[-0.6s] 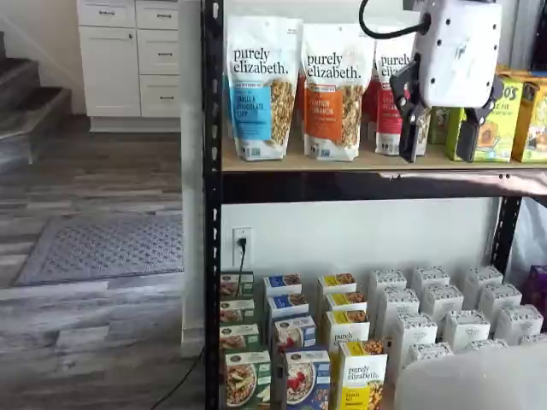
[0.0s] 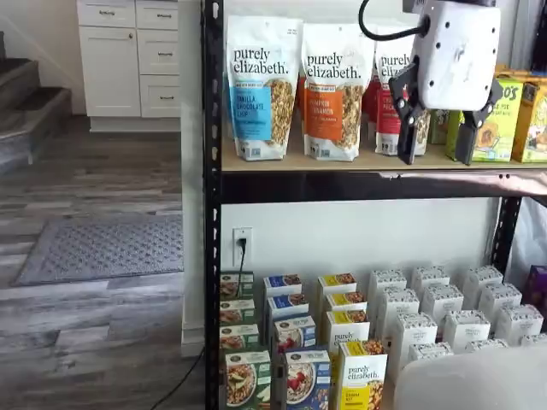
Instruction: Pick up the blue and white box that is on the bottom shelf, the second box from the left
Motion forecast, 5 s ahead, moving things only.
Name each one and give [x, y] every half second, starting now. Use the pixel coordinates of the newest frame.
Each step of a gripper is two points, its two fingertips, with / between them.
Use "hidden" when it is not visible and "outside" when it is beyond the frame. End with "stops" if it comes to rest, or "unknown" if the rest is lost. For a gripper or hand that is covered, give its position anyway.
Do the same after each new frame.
white gripper with black fingers: [407, 164]/[465, 164] [392, 189]/[447, 190] [377, 214]/[429, 215] [359, 252]/[408, 252] [346, 280]/[392, 278] [335, 296]/[380, 295] [324, 310]/[369, 310] [317, 317]/[361, 316] [310, 324]/[352, 322] [310, 331]/[350, 331] [310, 339]/[348, 339]

